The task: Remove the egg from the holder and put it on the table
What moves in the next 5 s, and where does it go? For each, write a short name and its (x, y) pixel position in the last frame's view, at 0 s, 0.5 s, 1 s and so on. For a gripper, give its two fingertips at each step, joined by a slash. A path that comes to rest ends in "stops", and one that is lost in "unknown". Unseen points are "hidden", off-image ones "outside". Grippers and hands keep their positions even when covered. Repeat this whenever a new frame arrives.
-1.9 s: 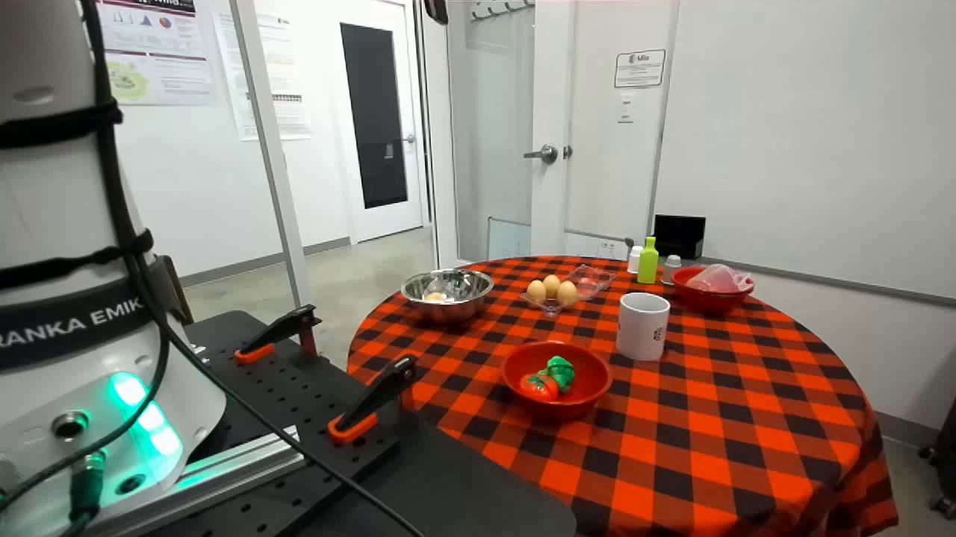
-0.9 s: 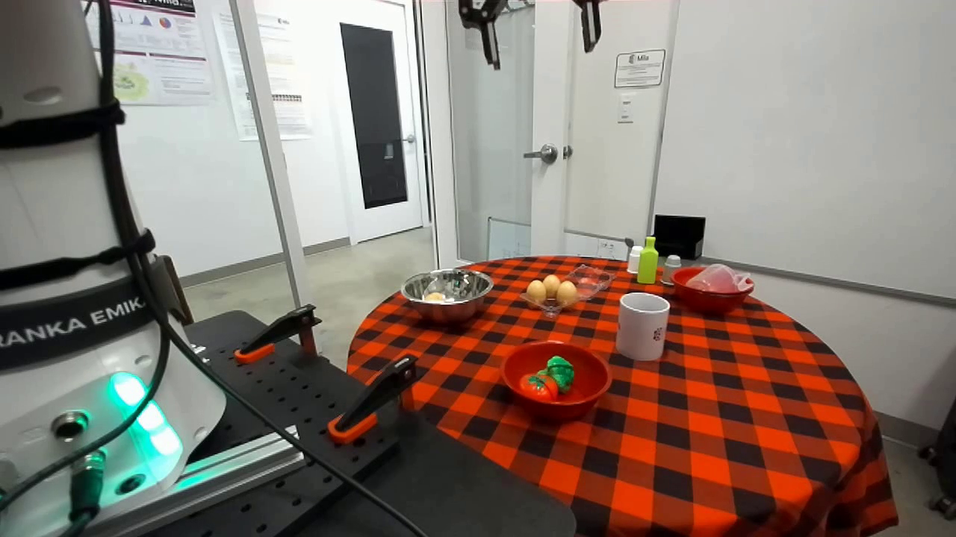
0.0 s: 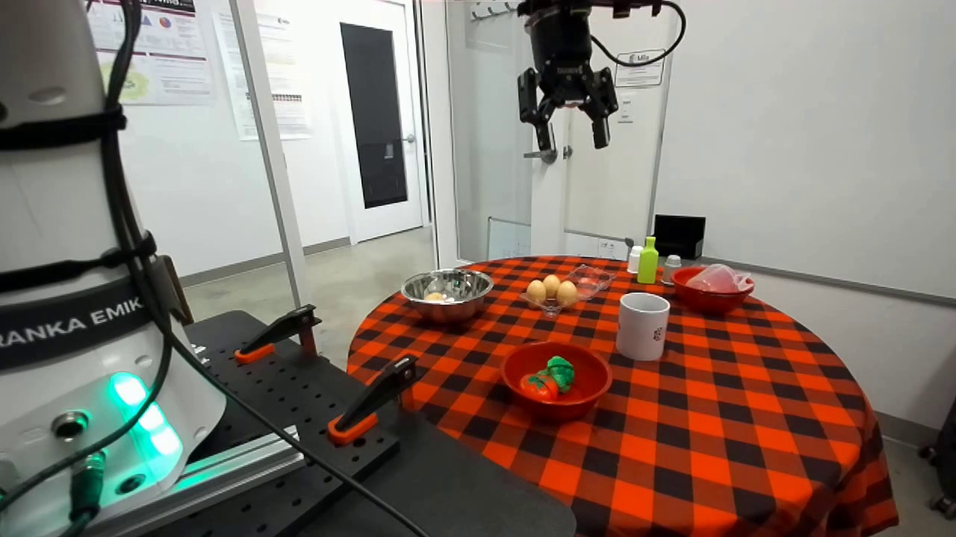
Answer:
gripper: (603, 148)/(555, 156) (594, 193)/(556, 203) (594, 221)/(565, 231) (590, 233)/(565, 243) (590, 250)/(568, 258) (582, 258)/(561, 266) (577, 266)/(557, 274) (576, 276)/(557, 283) (583, 281)/(563, 290) (584, 284)/(564, 293) (581, 291)/(567, 297)

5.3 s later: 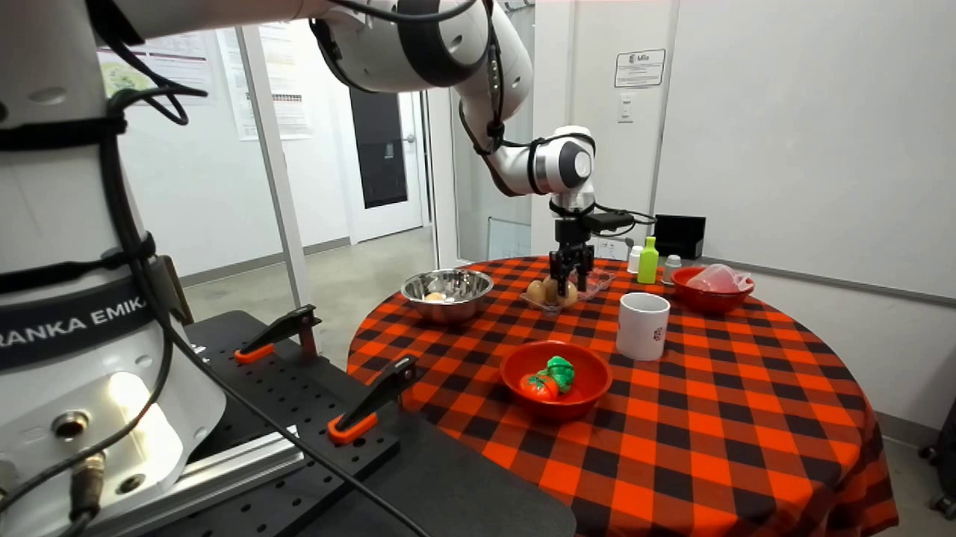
brown egg: (568, 294) (568, 294) (566, 294) (565, 294) (572, 287) (581, 280) (589, 275) (562, 287) (530, 302) (503, 315) (496, 327)
gripper: (582, 291)/(565, 297) (581, 291)/(564, 297) (579, 290)/(563, 295) (574, 292)/(563, 295) (578, 290)/(567, 293) (590, 276)/(578, 279) (599, 272)/(584, 275) (583, 277)/(566, 277) (545, 291)/(524, 288) (518, 316)/(497, 313) (510, 328)/(489, 324)

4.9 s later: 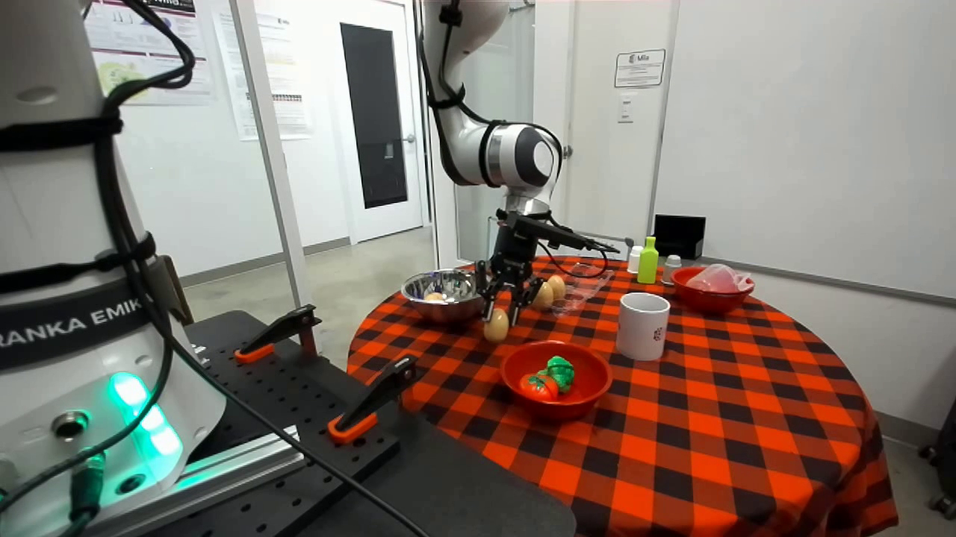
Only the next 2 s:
gripper: (510, 326)/(490, 322) (510, 338)/(490, 334) (521, 342)/(488, 334) (531, 338)/(491, 327) (548, 317)/(506, 309)

